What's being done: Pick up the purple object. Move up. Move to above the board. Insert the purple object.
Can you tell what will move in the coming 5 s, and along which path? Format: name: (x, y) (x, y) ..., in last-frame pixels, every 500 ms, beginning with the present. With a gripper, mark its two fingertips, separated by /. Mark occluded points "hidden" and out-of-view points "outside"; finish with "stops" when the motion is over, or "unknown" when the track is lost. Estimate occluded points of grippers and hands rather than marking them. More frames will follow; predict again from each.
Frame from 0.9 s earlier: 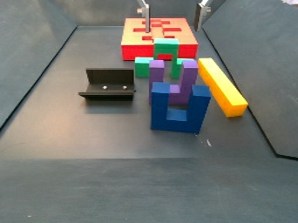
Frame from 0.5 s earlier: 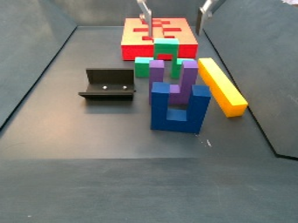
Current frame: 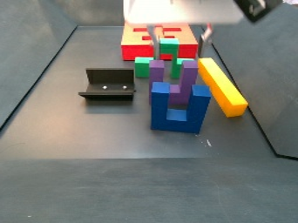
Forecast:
purple U-shaped block: (172, 84) (172, 84) (172, 84) (172, 84) (173, 83) (171, 81) (169, 81) (169, 68) (172, 34) (176, 0) hidden
gripper: (158, 57)/(197, 57) (161, 62)/(200, 62) (169, 70)/(206, 70) (177, 73)/(194, 73) (179, 72)/(196, 72) (177, 71)/(193, 71) (175, 70)/(191, 71) (175, 58)/(193, 58) (184, 5)/(205, 6) outside outside

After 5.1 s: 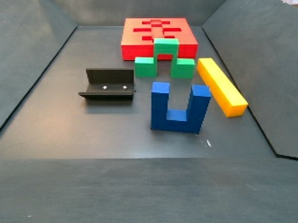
purple U-shaped block: hidden hidden hidden hidden (149, 1) (155, 2) (157, 5) (157, 8) (156, 11) (156, 14) (156, 18)
gripper: outside outside outside outside outside outside outside outside outside (159, 4)/(169, 4) (160, 12)/(170, 12)

